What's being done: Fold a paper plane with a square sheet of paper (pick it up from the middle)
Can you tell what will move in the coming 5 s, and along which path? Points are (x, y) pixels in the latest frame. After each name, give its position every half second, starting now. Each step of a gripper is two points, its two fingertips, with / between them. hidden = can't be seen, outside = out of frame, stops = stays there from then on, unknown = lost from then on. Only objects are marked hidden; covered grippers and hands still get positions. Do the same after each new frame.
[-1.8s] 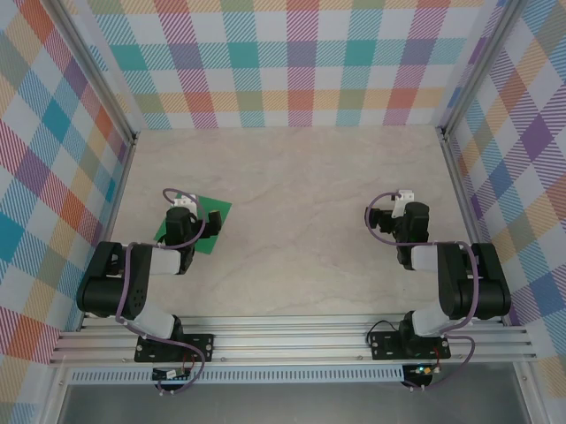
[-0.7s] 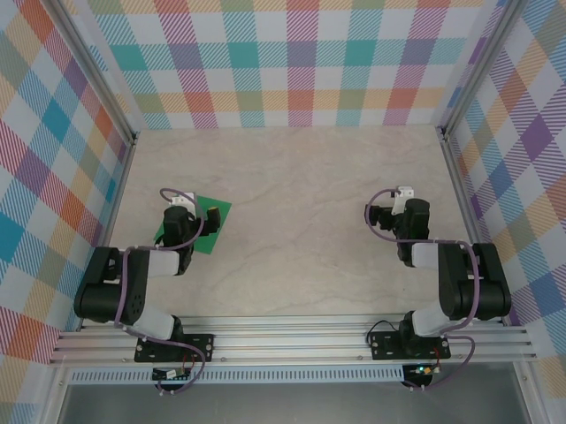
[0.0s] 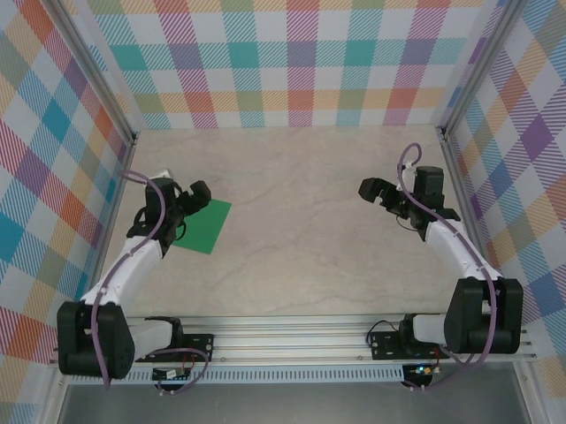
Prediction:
green square sheet of paper: (193, 223) (193, 223) (193, 223) (199, 225) (225, 229) (227, 230) (239, 230) (259, 234) stops
robot's left gripper: (174, 202)/(201, 188) (216, 217)/(243, 208) (215, 217)/(242, 209) (215, 220)/(242, 211) (249, 228)/(274, 217) (216, 223)/(242, 210) (228, 239)/(253, 225) (258, 245)/(280, 228) (220, 239)/(244, 220) (199, 257)/(222, 237) (204, 254)/(227, 237)
robot's right gripper: (361, 187)/(383, 196) (346, 197)/(363, 209) (340, 204)/(357, 215) (339, 208)/(356, 219) (340, 212)/(358, 224) (330, 220)/(348, 230) (326, 228)/(345, 238) (325, 235)/(344, 246) (294, 243)/(315, 249) (275, 255)/(297, 259) (286, 256)/(309, 256)

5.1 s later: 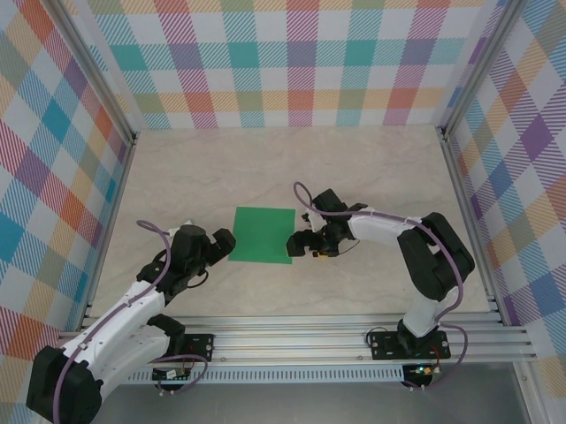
green square sheet of paper: (263, 235) (265, 236) (281, 239) (288, 241) stops
robot's left gripper: (205, 254)/(228, 238) (204, 254)/(229, 238) (210, 257)/(235, 243) (217, 250)/(242, 237) (207, 249)/(232, 234) (209, 248)/(234, 235) (209, 250)/(234, 237) stops
robot's right gripper: (290, 255)/(313, 255) (262, 240)/(284, 241) (286, 248)/(310, 245) (297, 236)/(324, 232) (276, 242)/(305, 236) (274, 241)/(303, 235) (274, 242)/(302, 235) stops

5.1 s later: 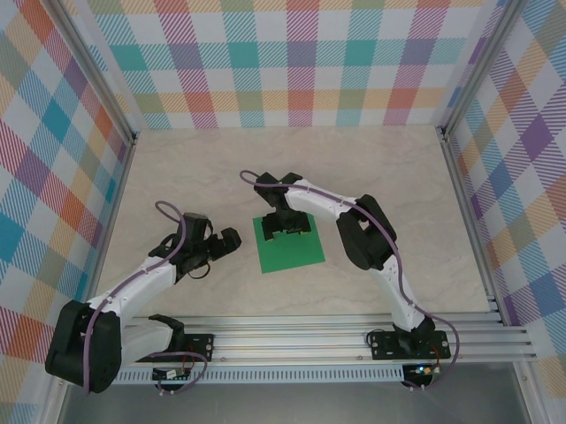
robot's right gripper: (273, 239)/(298, 234) (277, 238)/(298, 234) (274, 242)/(302, 235) (275, 245)/(302, 238) (279, 244)/(300, 239) (269, 236)/(298, 230) (271, 240)/(300, 234) (273, 242)/(299, 236) (275, 240)/(295, 235) (272, 246)/(301, 239) (276, 253)/(304, 246)

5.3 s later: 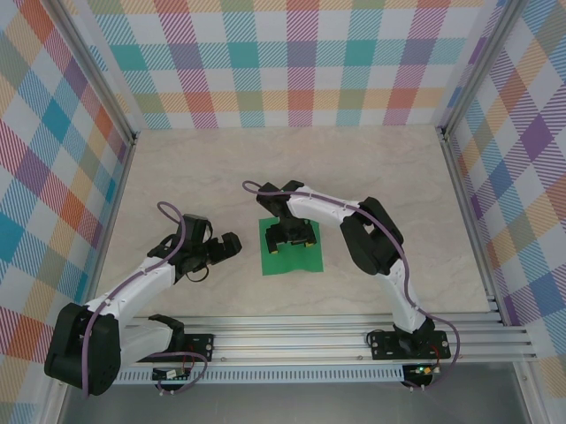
green square sheet of paper: (291, 245) (290, 245) (290, 246) (290, 245) (289, 245) (287, 233) (290, 229) (307, 247) (311, 249) (315, 251) (318, 253)
robot's left gripper: (210, 257)/(236, 245) (209, 258)/(235, 246) (209, 258)/(235, 246) (209, 258)/(235, 246) (209, 258)/(235, 246) (209, 257)/(235, 245) (217, 253)/(241, 240) (246, 249)/(271, 240) (270, 249)/(291, 243) (278, 248)/(293, 243) (280, 250)/(292, 245)
robot's right gripper: (277, 251)/(304, 246) (280, 247)/(294, 243) (277, 247)/(299, 242) (274, 249)/(302, 243) (279, 248)/(297, 244) (285, 236)/(296, 235) (287, 228)/(298, 230) (307, 244)/(325, 250) (318, 249)/(336, 253) (320, 255)/(339, 258) (320, 254)/(338, 258)

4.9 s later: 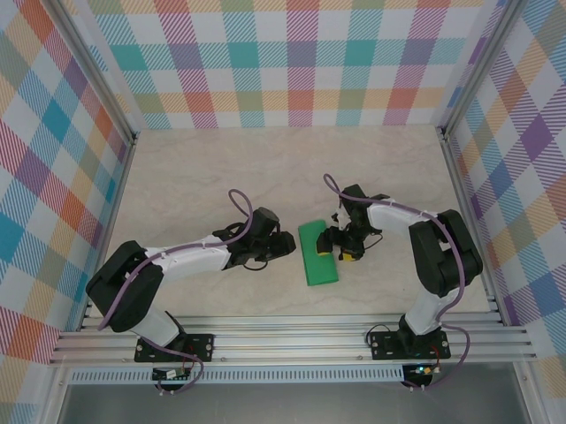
robot's left gripper: (280, 249)/(292, 245) (282, 249)/(294, 244) (282, 249)/(294, 245) (294, 245)/(294, 245) (305, 250)/(305, 250) (305, 251)/(305, 251) (307, 251)/(307, 251) stops
robot's right gripper: (320, 254)/(339, 258) (319, 254)/(339, 258) (318, 255)/(340, 258) (319, 255)/(340, 258) (319, 255)/(340, 258) (319, 255)/(340, 258) (319, 255)/(340, 259) (323, 240)/(344, 244) (320, 245)/(324, 247) (323, 256)/(327, 258) (325, 252)/(330, 254)

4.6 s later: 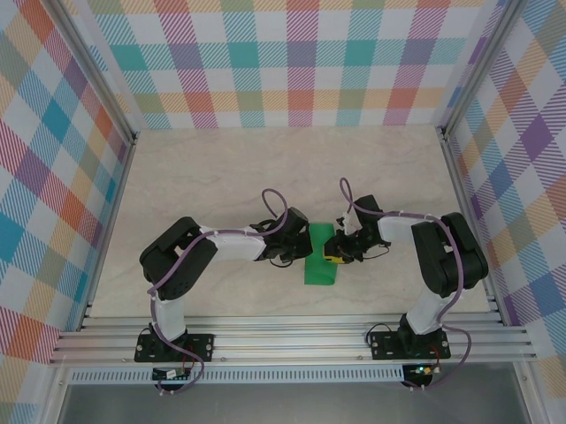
robot's right gripper: (324, 256)/(328, 258) (325, 250)/(329, 252) (329, 267)/(333, 269) (328, 273)/(332, 276) (331, 274)/(335, 277) (331, 280)/(336, 283) (328, 243)/(332, 245) (328, 248)/(332, 250) (328, 236)/(331, 238) (327, 229)/(331, 231) (328, 227)/(332, 229)

